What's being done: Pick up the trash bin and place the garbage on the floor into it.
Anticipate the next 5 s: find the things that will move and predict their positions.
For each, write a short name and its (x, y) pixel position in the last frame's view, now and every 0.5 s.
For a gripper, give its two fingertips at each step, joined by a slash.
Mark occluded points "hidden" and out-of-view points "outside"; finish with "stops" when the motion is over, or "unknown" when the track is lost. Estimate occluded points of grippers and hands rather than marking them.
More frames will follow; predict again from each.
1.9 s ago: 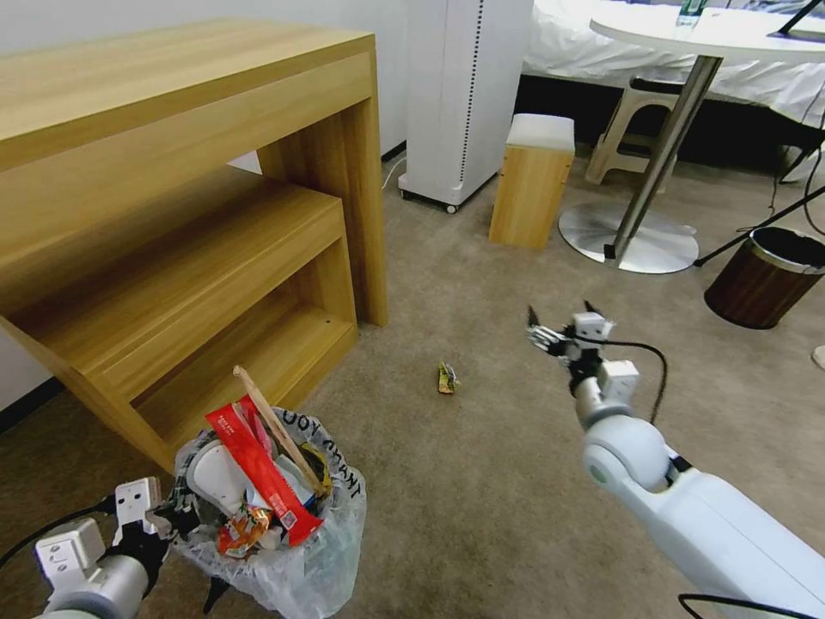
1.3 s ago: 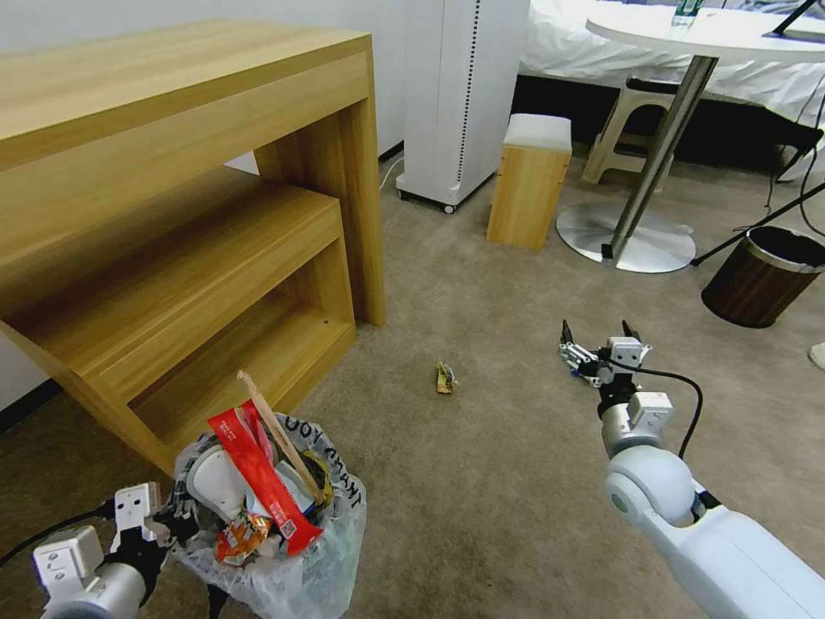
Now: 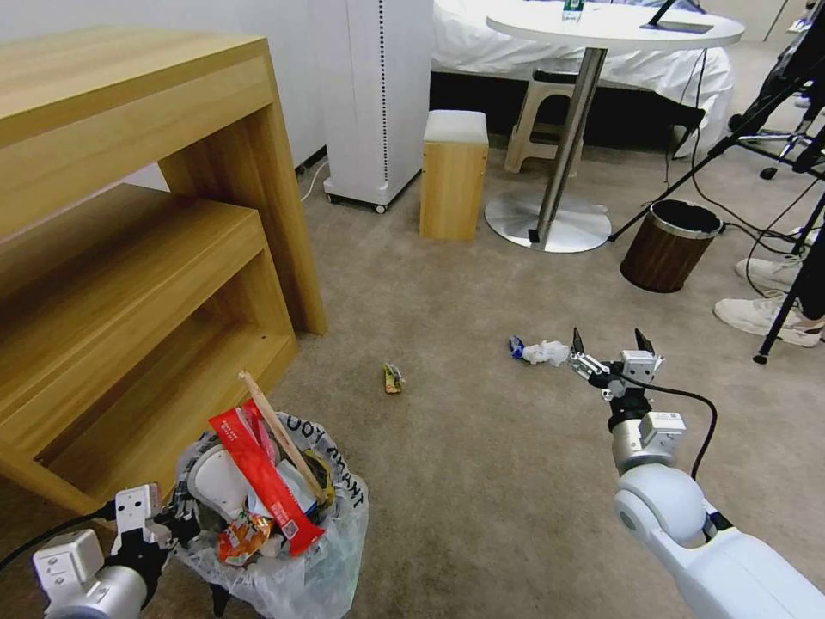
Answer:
trash bin with plastic liner: (271, 517) (267, 513) (261, 515) (255, 517) (249, 518) (243, 518) (245, 518) (249, 518) stops
yellow snack wrapper: (393, 379) (393, 379) (392, 392) (391, 404) (389, 417) (390, 431) (389, 443) stops
crumpled white and blue plastic: (539, 351) (539, 351) (541, 362) (544, 373) (547, 384) (552, 397) (555, 406) stops
robot's left gripper: (201, 488)/(201, 488) (197, 486)/(198, 485) (192, 488)/(192, 488) (185, 490)/(185, 489) (178, 494)/(179, 494) (173, 493)/(173, 493) (175, 497)/(175, 497) (180, 496)/(181, 495) stops
robot's right gripper: (637, 333)/(576, 331) (633, 336)/(572, 335) (625, 336)/(565, 336) (621, 336)/(562, 337) (618, 336)/(559, 337) (611, 335)/(553, 337) (594, 334)/(539, 338) (512, 354)/(475, 351) (459, 400)/(422, 400) (426, 434)/(386, 442) (428, 439)/(389, 450)

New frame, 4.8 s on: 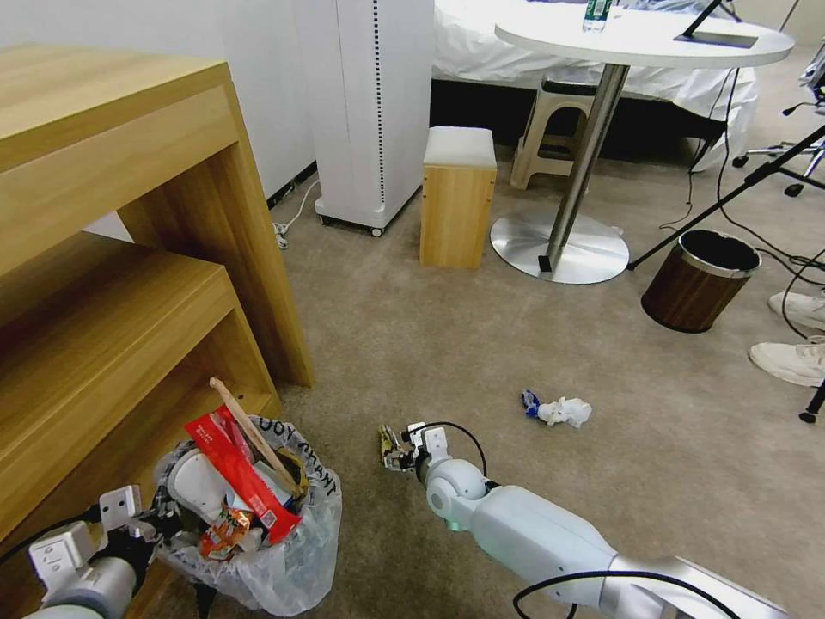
trash bin with plastic liner: (249, 515) (255, 509) (259, 506) (259, 504) (258, 502) (259, 501) (260, 501) (259, 502) (258, 504) (256, 508) (264, 515)
yellow snack wrapper: (389, 445) (389, 445) (391, 444) (381, 427) (342, 412) (291, 431) (248, 453) (237, 486) (225, 518) (221, 529) (228, 537)
robot's left gripper: (180, 494)/(180, 493) (186, 489)/(186, 489) (191, 483)/(191, 483) (192, 479)/(192, 479) (189, 481)/(189, 481) (192, 477)/(192, 477) (191, 477)/(191, 477) (190, 476)/(190, 476) (189, 479)/(189, 479) (187, 484)/(187, 483) (198, 488)/(199, 488)
robot's right gripper: (427, 440)/(387, 451) (424, 439)/(390, 450) (409, 439)/(391, 447) (393, 436)/(393, 436) (364, 393)/(363, 393) (258, 426)/(257, 426) (270, 444)/(267, 450) (279, 426)/(260, 462) (302, 396)/(272, 450) (361, 331)/(325, 367) (537, 287)/(489, 296)

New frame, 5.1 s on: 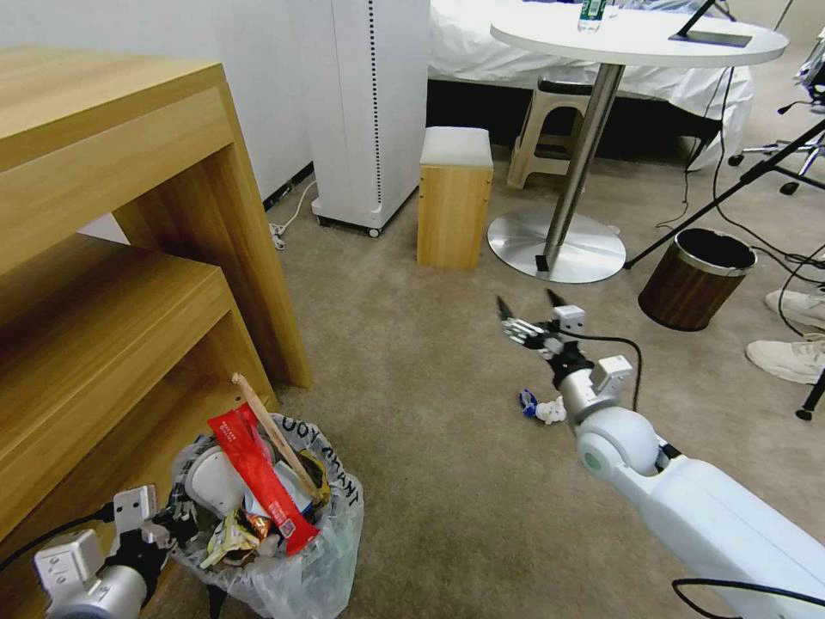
crumpled white and blue plastic: (552, 409) (514, 397) (469, 388) (452, 386) (450, 392) (450, 400) (452, 427) (455, 445) stops
robot's right gripper: (556, 294)/(506, 301) (599, 310)/(543, 314) (594, 309)/(540, 311) (591, 312)/(538, 314) (594, 311)/(540, 313) (592, 312)/(538, 315) (590, 316)/(536, 318) (586, 318)/(534, 321) (547, 347)/(505, 347) (560, 369)/(520, 359) (559, 394)/(518, 383)

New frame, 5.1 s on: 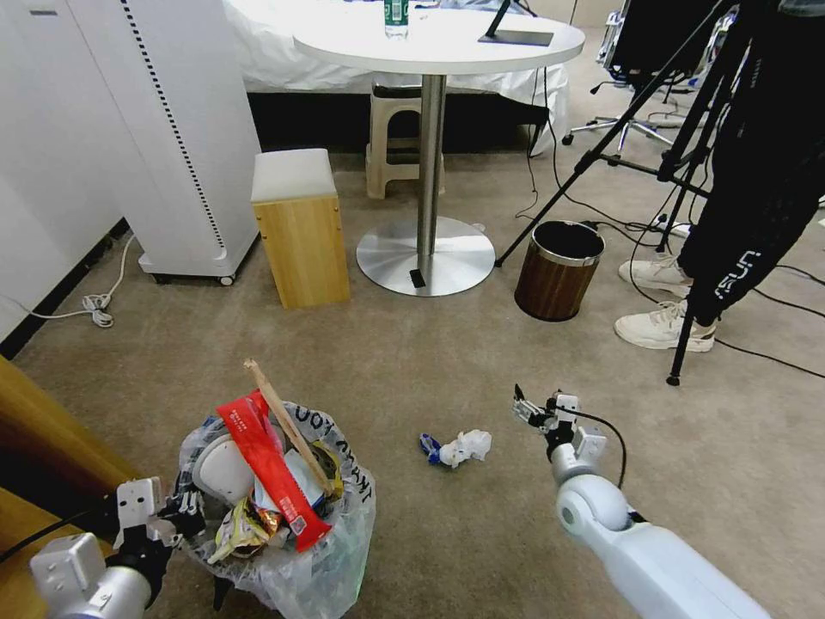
robot's right gripper: (560, 389)/(517, 386) (547, 378)/(519, 418) (549, 388)/(527, 427) (502, 392)/(485, 431) (464, 415)/(452, 454) (482, 416)/(470, 455) (479, 429)/(467, 465) (493, 436)/(482, 466) (474, 430)/(464, 456) (477, 436)/(469, 455) (473, 446)/(473, 446)

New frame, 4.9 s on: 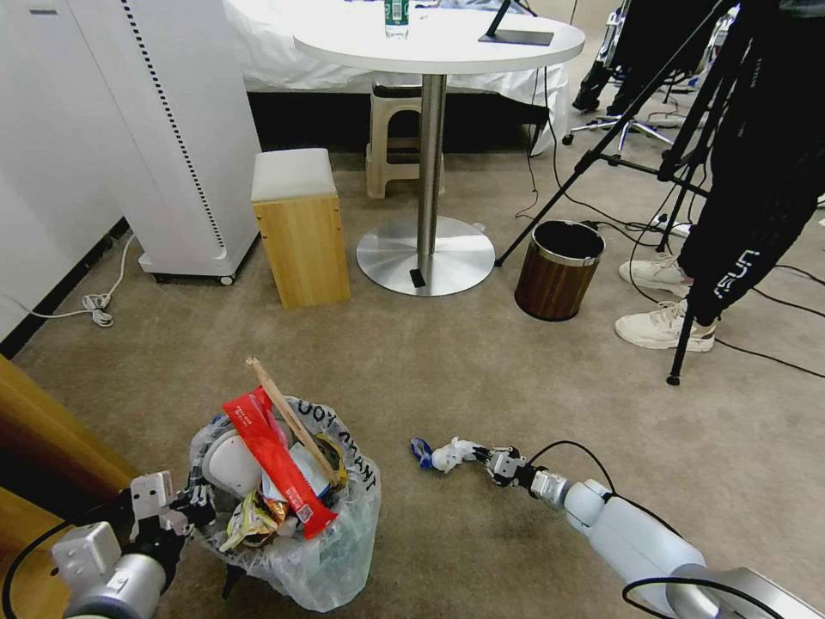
trash bin with plastic liner: (284, 503) (281, 502) (281, 506) (282, 508) (277, 511) (271, 511) (271, 511) (270, 512) (270, 518) (271, 529) (278, 529)
yellow snack wrapper: (249, 521) (246, 520) (246, 524) (247, 527) (240, 533) (234, 538) (234, 540) (235, 540) (235, 546) (235, 562) (241, 560)
crumpled white and blue plastic: (443, 454) (442, 418) (375, 384) (291, 402) (233, 464) (231, 498) (257, 493) (284, 495) (315, 502) (320, 493) (319, 486)
robot's left gripper: (216, 471)/(216, 471) (213, 473)/(213, 473) (213, 475)/(214, 475) (212, 475)/(212, 475) (205, 480)/(205, 480) (197, 484)/(198, 484) (198, 484)/(199, 484) (198, 485)/(198, 485) (197, 491)/(197, 491) (201, 507)/(201, 507) (207, 504)/(208, 504)
robot's right gripper: (473, 448)/(472, 450) (471, 410)/(471, 411) (412, 368)/(412, 369) (336, 376)/(336, 376) (284, 424)/(284, 424) (287, 453)/(287, 453) (311, 456)/(311, 457) (311, 436)/(309, 458) (322, 403)/(315, 462) (329, 393)/(320, 445) (325, 392)/(318, 438)

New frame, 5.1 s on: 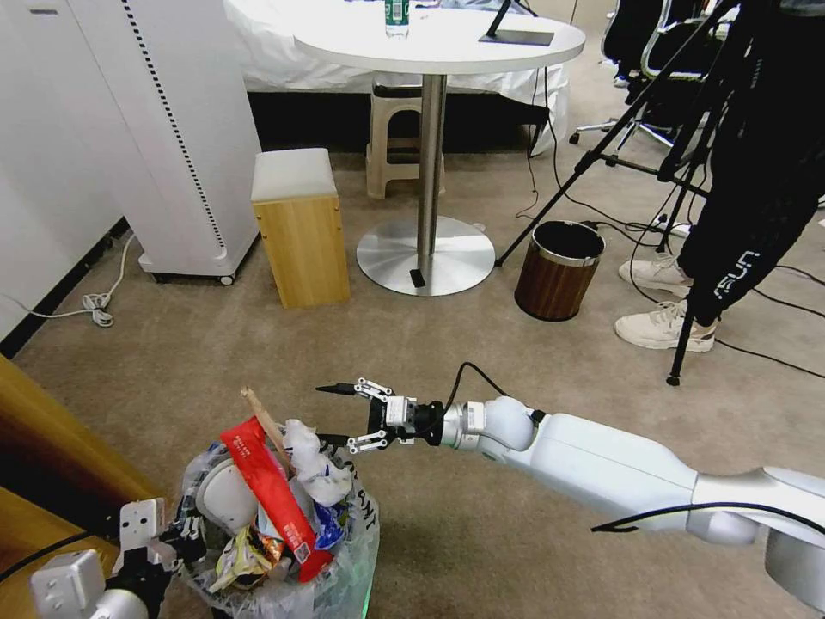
trash bin with plastic liner: (280, 529) (281, 522) (277, 524) (272, 527) (268, 529) (263, 530) (257, 530) (251, 529) stops
yellow snack wrapper: (242, 558) (242, 548) (238, 550) (233, 551) (229, 550) (226, 546) (220, 542) (214, 538) stops
crumpled white and blue plastic: (318, 485) (314, 482) (310, 485) (306, 489) (301, 490) (292, 484) (285, 483) (279, 484) stops
robot's left gripper: (208, 502)/(208, 502) (209, 495)/(210, 495) (205, 498)/(206, 498) (203, 501)/(203, 501) (205, 505)/(206, 505) (203, 507)/(204, 507) (204, 506)/(204, 505) (189, 503)/(219, 493) (148, 457)/(210, 440) (130, 426)/(197, 412) (125, 423)/(199, 416)
robot's right gripper: (321, 392)/(314, 437) (319, 405)/(317, 444) (324, 396)/(321, 434) (392, 339)/(380, 374) (445, 321)/(432, 350) (447, 313)/(436, 335) (444, 311)/(433, 333) (437, 312)/(427, 330) (443, 285)/(434, 298) (557, 199)/(524, 208) (722, 251)/(660, 236)

